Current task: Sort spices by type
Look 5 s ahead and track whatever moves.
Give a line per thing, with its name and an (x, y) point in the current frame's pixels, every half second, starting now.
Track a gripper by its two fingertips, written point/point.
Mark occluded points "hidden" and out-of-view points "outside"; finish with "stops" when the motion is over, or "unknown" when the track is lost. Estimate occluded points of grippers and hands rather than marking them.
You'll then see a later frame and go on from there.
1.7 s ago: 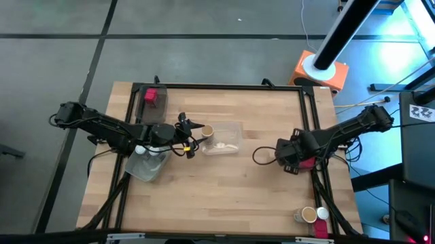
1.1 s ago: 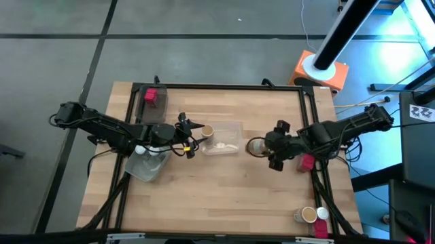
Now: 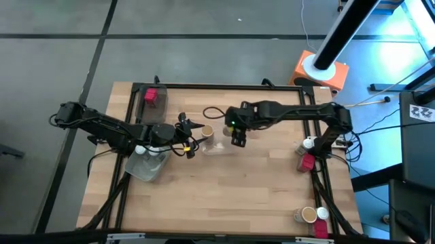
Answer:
robot's right gripper: (234, 132)/(237, 120) (234, 134)/(238, 122) (233, 135)/(236, 122) (237, 136)/(240, 121) (252, 149)/(254, 132) (274, 154)/(278, 137) (288, 144)/(296, 128) (296, 147)/(305, 133) (302, 148)/(312, 135) stops

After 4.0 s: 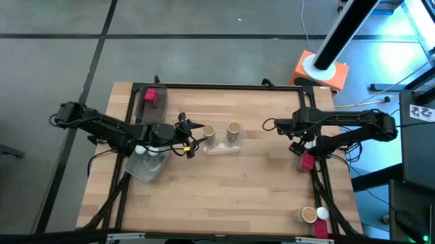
spice bottle with white cap: (304, 147) (304, 147) (304, 147) (304, 147) hidden (275, 155) (265, 157) (251, 160) (242, 164) (239, 166) (236, 168)
robot's right gripper: (302, 148)/(312, 135) (304, 150)/(313, 137) (304, 150)/(311, 138) (305, 148)/(309, 141) (295, 146)/(299, 139) (283, 149)/(286, 142) (268, 154)/(270, 146) (254, 159)/(254, 151) (246, 165)/(245, 155) (244, 165)/(244, 155) (241, 167)/(240, 156)

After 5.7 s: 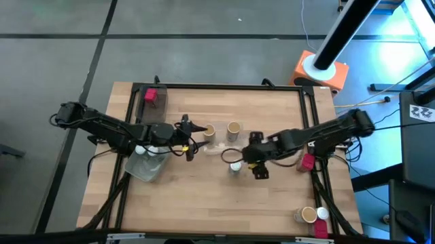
robot's left gripper: (208, 131)/(210, 142) (224, 145)/(225, 157) (236, 158)/(237, 170) (237, 159)/(239, 170) (240, 159)/(242, 170) (239, 160)/(240, 171) (238, 161)/(239, 172) (238, 162)/(239, 172) (234, 163)/(235, 172) (205, 159)/(207, 168) (169, 160)/(174, 167)
robot's right gripper: (249, 167)/(247, 149) (251, 158)/(253, 142) (251, 153)/(255, 138) (252, 153)/(255, 138) (251, 154)/(255, 138) (251, 155)/(254, 139) (251, 155)/(254, 139) (250, 155)/(254, 139) (251, 157)/(253, 141) (250, 156)/(253, 140) (246, 155)/(248, 139)

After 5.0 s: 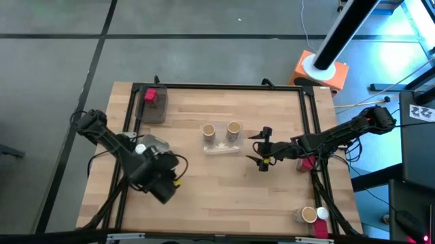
robot's left gripper: (169, 160)/(174, 167) (155, 161)/(161, 168) (149, 156)/(156, 161) (154, 153)/(161, 158) (153, 152)/(162, 158) (153, 152)/(162, 159) (152, 150)/(160, 157) (171, 151)/(177, 161) (191, 139)/(196, 150) (208, 143)/(213, 154) (211, 140)/(214, 151)
robot's right gripper: (246, 155)/(248, 139) (245, 154)/(247, 137) (245, 154)/(247, 137) (245, 154)/(247, 137) (245, 154)/(247, 137) (245, 154)/(247, 137) (245, 154)/(247, 137) (245, 154)/(247, 138) (251, 158)/(251, 141) (271, 160)/(273, 143) (285, 164)/(294, 152)

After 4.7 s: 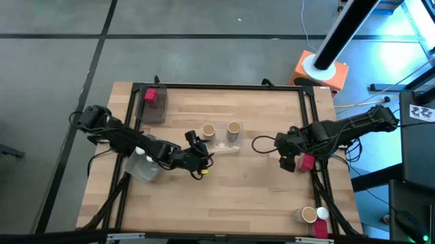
spice jar with red lid: (305, 163) (305, 163) hidden hidden hidden hidden (287, 160) stops
robot's right gripper: (279, 161)/(284, 146) (289, 168)/(299, 156) (303, 169)/(307, 163) (307, 165)/(308, 165) (289, 161)/(289, 161) (274, 159)/(274, 158) (273, 161)/(274, 158) (282, 158)/(290, 144) (283, 160)/(289, 149) (284, 160)/(296, 153) (284, 159)/(298, 155)

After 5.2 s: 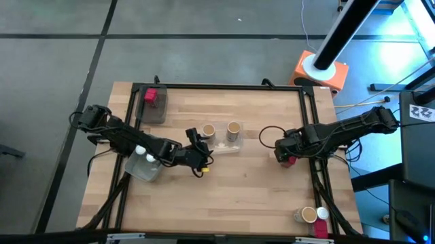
spice jar with red lid: (288, 160) hidden hidden hidden hidden hidden hidden hidden (237, 159) (233, 162) (230, 165)
robot's right gripper: (284, 158)/(298, 154) (287, 156)/(301, 153) (283, 156)/(296, 152) (287, 155)/(300, 151) (285, 157)/(298, 151) (284, 160)/(297, 154) (278, 160)/(284, 154) (259, 162)/(262, 153) (239, 164)/(241, 155) (232, 167)/(233, 158) (229, 172)/(229, 160)

